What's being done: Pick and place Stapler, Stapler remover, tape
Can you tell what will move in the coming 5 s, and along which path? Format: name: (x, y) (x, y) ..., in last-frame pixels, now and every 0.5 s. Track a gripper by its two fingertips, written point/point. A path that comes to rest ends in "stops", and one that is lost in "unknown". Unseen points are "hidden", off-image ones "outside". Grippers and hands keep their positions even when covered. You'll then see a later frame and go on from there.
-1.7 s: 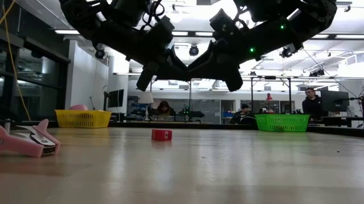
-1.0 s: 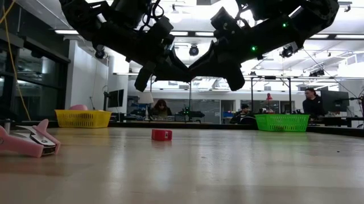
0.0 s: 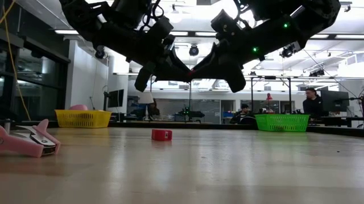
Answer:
flat red strip: (189, 73) (189, 73) (192, 69) (194, 65) (194, 63) stops
robot's left gripper: (194, 72)/(193, 74) (194, 72)/(193, 74) (195, 69)/(194, 72) (199, 61)/(198, 64) (199, 60)/(198, 62) (199, 61)/(197, 65) (198, 63)/(197, 65) (199, 61)/(198, 63) (199, 60)/(197, 65) (198, 64)/(197, 67) (196, 67)/(195, 70)
robot's right gripper: (195, 82)/(195, 78) (195, 82)/(196, 80) (195, 78)/(196, 74) (195, 70)/(196, 65) (194, 67)/(194, 63) (193, 64)/(194, 62) stops

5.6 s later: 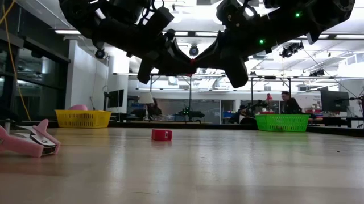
flat red strip: (192, 63) (190, 68) (188, 73) (190, 69) (191, 66) (188, 71) (178, 92) (167, 114) (161, 127) stops
robot's left gripper: (194, 69)/(194, 73) (188, 77)/(187, 81) (190, 76)/(190, 79) (195, 70)/(194, 73) (196, 68)/(195, 70) (196, 67)/(195, 71) (197, 66)/(195, 72) (179, 82)/(179, 89) (167, 91)/(169, 97) (161, 92)/(167, 97) (167, 106)/(173, 109)
robot's right gripper: (195, 63)/(196, 61) (197, 63)/(198, 61) (198, 62)/(199, 61) (192, 68)/(194, 63) (192, 68)/(193, 64) (193, 67)/(194, 65) (194, 70)/(194, 69) (202, 76)/(202, 75) (207, 96)/(209, 94) (210, 109)/(211, 106) (213, 112)/(215, 109)

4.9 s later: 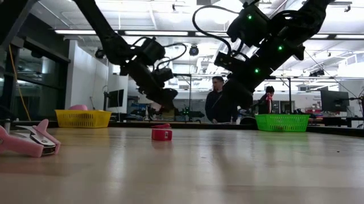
flat red strip: (161, 127) (161, 127) (161, 127) (161, 127) (161, 127) (161, 127) (162, 127) (164, 127) (168, 127) (174, 128) (175, 128)
robot's left gripper: (166, 105)/(172, 108) (165, 107)/(165, 107) (160, 112)/(160, 112) (155, 122)/(155, 122) (160, 122)/(160, 122) (161, 125)/(161, 125) (163, 127)/(163, 127) (162, 128)/(162, 128) (166, 129)/(166, 129) (173, 129)/(173, 129) (173, 132)/(173, 132)
robot's right gripper: (212, 111)/(214, 108) (215, 114)/(217, 111) (215, 114)/(217, 112) (215, 114)/(217, 112) (216, 116)/(218, 113) (216, 116)/(218, 114) (218, 118)/(219, 115) (220, 120)/(221, 118) (222, 122)/(223, 120) stops

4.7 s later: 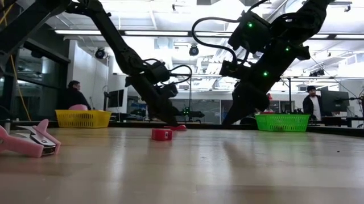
flat red strip: (176, 128) (174, 128) (174, 129) (178, 129) (183, 130) stops
robot's left gripper: (175, 129)/(175, 129) (171, 132)/(171, 132) (171, 127)/(171, 127) (182, 128)/(182, 128) (198, 121)/(198, 121) (179, 109)/(179, 109) (153, 111)/(153, 111) (148, 112)/(148, 112) (151, 112)/(151, 112) stops
robot's right gripper: (223, 124)/(224, 122) (218, 121)/(219, 118) (214, 117)/(215, 115) (210, 113)/(211, 111) (209, 115)/(212, 113) (201, 124)/(206, 120) (200, 131)/(206, 128) (194, 136)/(201, 132) (194, 133)/(201, 131) (191, 133)/(197, 131) (188, 138)/(193, 136)

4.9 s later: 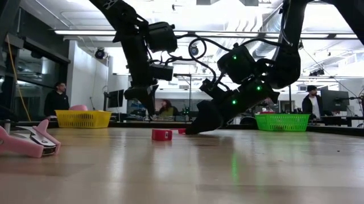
flat red strip: (183, 131) (182, 131) (206, 112) (229, 92) (259, 91) (277, 103) hidden hidden hidden hidden hidden
robot's left gripper: (153, 112)/(153, 112) (153, 112)/(153, 112) (153, 112)/(153, 112) (153, 112)/(153, 112) (153, 113)/(153, 113) (153, 113)/(153, 113) (154, 113)/(154, 113) (154, 113)/(154, 113) (151, 116)/(151, 116) (154, 117)/(154, 117) (162, 111)/(158, 113)
robot's right gripper: (187, 137)/(193, 135) (190, 139)/(193, 138) (193, 133)/(195, 132) (226, 96)/(228, 96) (264, 88)/(266, 88) (278, 100)/(281, 99) (286, 112)/(289, 111) (282, 114)/(288, 111) (270, 105)/(277, 104) (254, 81)/(259, 82) (254, 77)/(257, 78)

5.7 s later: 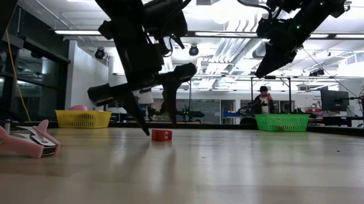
red tape roll: (162, 135) (162, 135) (162, 135) (180, 122) (198, 110) (218, 92) (249, 43) (258, 19) (259, 12) (260, 5) (261, 0)
robot's left gripper: (174, 125)/(149, 134) (170, 128)/(147, 135) (163, 136)/(144, 140) (157, 138)/(149, 140) (175, 130)/(170, 132) (215, 94)/(211, 97) (248, 44)/(247, 47) (255, 26)/(254, 29) (258, 16)/(258, 18) (260, 6)/(260, 8) (261, 3)/(261, 6)
robot's right gripper: (256, 76)/(258, 77) (256, 76)/(258, 77) (256, 76)/(258, 77) (256, 76)/(258, 77) (254, 71)/(255, 73) (248, 79)/(248, 76) (265, 58)/(262, 56) (270, 28)/(266, 25) (272, 11)/(268, 7) outside outside

